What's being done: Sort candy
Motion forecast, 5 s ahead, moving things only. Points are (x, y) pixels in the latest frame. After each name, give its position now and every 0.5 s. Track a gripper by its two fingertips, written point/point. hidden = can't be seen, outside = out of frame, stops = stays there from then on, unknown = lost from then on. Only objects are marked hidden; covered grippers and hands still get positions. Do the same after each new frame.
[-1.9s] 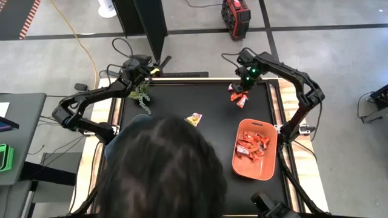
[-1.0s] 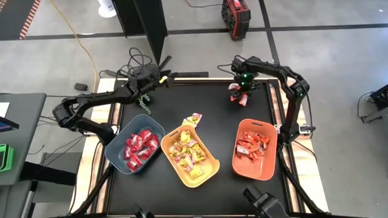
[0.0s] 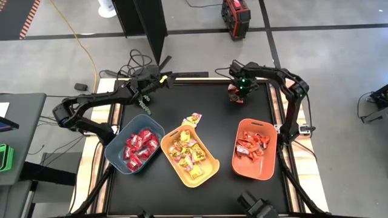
orange-red wrapped candy: (239, 99) (242, 95) (261, 112) (262, 130) (261, 134) (260, 138) stops
yellow wrapped candy: (195, 119) (195, 119) (195, 119) (195, 118) (195, 117) (195, 116) (188, 123) (181, 130) (178, 136) (175, 142) (173, 147)
robot's left gripper: (174, 72)/(179, 74) (179, 78)/(185, 83) (188, 100)/(192, 104) (190, 115)/(194, 120) (191, 116)/(194, 121) (190, 113)/(192, 117) (192, 102)/(192, 102) (176, 129)/(176, 129) (177, 131)/(174, 140) (183, 113)/(184, 124) (190, 89)/(194, 98)
robot's right gripper: (239, 101)/(240, 101) (247, 101)/(247, 101) (262, 117)/(262, 117) (266, 135)/(266, 134) (266, 139)/(266, 139) (267, 143)/(268, 134) (266, 140)/(267, 130) (256, 123)/(259, 114) (240, 100)/(245, 93) (235, 93)/(242, 89) (232, 96)/(240, 93)

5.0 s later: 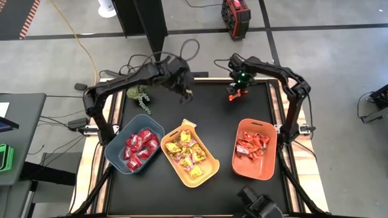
robot's left gripper: (190, 89)/(194, 98) (186, 79)/(192, 87) (186, 78)/(192, 86) (187, 79)/(192, 88) stops
robot's right gripper: (232, 96)/(240, 93) (229, 100)/(234, 98) (229, 100)/(230, 98) (231, 101)/(232, 92) (234, 104)/(234, 99) (233, 103)/(233, 103) (232, 95)/(232, 93) (233, 107)/(235, 99) (234, 108)/(235, 102) (236, 106)/(236, 106) (235, 99)/(235, 99)

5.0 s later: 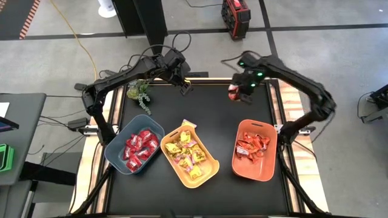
orange-red wrapped candy: (234, 96) (252, 108) (264, 125) (260, 141) (259, 144) stops
robot's left gripper: (188, 82)/(193, 89) (191, 87)/(196, 95) (194, 92)/(199, 99) (194, 91)/(199, 99) (194, 92)/(199, 99) (195, 94)/(200, 101) (195, 93)/(200, 101) (195, 93)/(200, 101) (194, 98)/(199, 105) (191, 112)/(195, 118) (186, 125)/(191, 131)
robot's right gripper: (235, 99)/(235, 99) (249, 109)/(248, 108) (265, 128)/(265, 126) (254, 130)/(256, 121) (240, 92)/(246, 85) (237, 93)/(243, 87) (238, 98)/(244, 92) (241, 96)/(241, 96) (250, 102)/(250, 102) (262, 124)/(262, 122) (266, 135)/(266, 134)

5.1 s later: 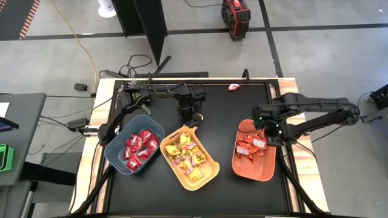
yellow wrapped candy: (190, 127) (192, 128) (192, 128) (190, 128) (190, 122) (191, 117) (181, 142) (179, 150) stops
robot's left gripper: (187, 126)/(191, 132) (191, 123)/(195, 130) (192, 127)/(195, 133) (188, 128)/(189, 132) (194, 116)/(194, 116) (194, 115)/(194, 115) (185, 139)/(185, 139) (182, 142)/(181, 146) (188, 114)/(187, 122) (198, 66)/(203, 75) (180, 30)/(188, 39)
robot's right gripper: (266, 138)/(266, 135) (263, 137)/(263, 129) (263, 136)/(263, 129) (262, 135)/(263, 127) (261, 133)/(262, 126) (255, 126)/(256, 118) (239, 92)/(243, 85) (238, 79)/(243, 73) (228, 79)/(234, 74) (230, 84)/(237, 82) (230, 87)/(237, 84)

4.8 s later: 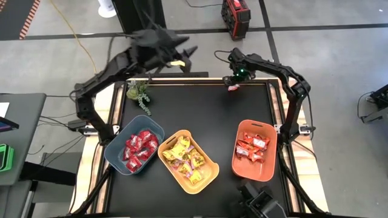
red and white wrapped candy: (233, 87) (233, 87) hidden (233, 87) (233, 87) (233, 87) hidden hidden hidden (231, 97) (230, 102)
robot's left gripper: (190, 38)/(197, 46) (172, 32)/(179, 41) (175, 40)/(182, 49) (175, 45)/(181, 55) (176, 49)/(182, 59) stops
robot's right gripper: (230, 85)/(237, 83) (231, 89)/(237, 85) (232, 90)/(237, 84) (225, 86)/(235, 83) (228, 90)/(241, 88) (227, 87)/(239, 86) (228, 90)/(236, 89) (232, 93)/(234, 92) (232, 96)/(232, 96) (228, 99)/(228, 99) (234, 108)/(234, 108)

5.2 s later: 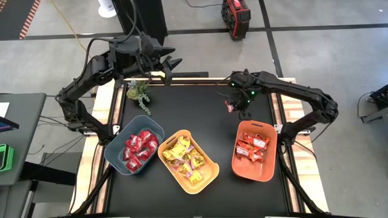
red and white wrapped candy: (229, 106) (237, 114) (245, 122) (252, 132) (255, 149) stops
yellow wrapped candy: (170, 155) (170, 155) (170, 155) (170, 155) (170, 155) (170, 155) (170, 155) (170, 155) (170, 154) (172, 147) (173, 141)
yellow wrapped candy: (178, 150) (178, 150) (178, 150) (178, 150) (178, 150) (178, 150) (178, 150) (178, 150) (179, 149) (180, 144) (182, 140)
yellow plastic bin: (189, 162) (189, 162) (189, 162) (189, 162) (189, 162) (189, 162) (189, 162) (189, 162) (188, 161) (187, 157) (186, 153)
robot's left gripper: (176, 50)/(182, 60) (176, 50)/(182, 60) (176, 51)/(182, 60) (176, 51)/(182, 61) (171, 55)/(178, 63) (151, 97)/(159, 100) (160, 124)/(160, 125) (174, 130)/(177, 135) (175, 134)/(178, 141) (180, 134)/(180, 134) (191, 121)/(191, 121)
robot's right gripper: (233, 111)/(233, 111) (224, 114)/(224, 114) (235, 122)/(235, 122) (257, 135)/(257, 135) (260, 140)/(260, 134) (246, 129)/(246, 118) (225, 111)/(225, 107) (221, 109)/(221, 106) (217, 103)/(218, 96) (217, 102)/(217, 95) (220, 97)/(221, 90)

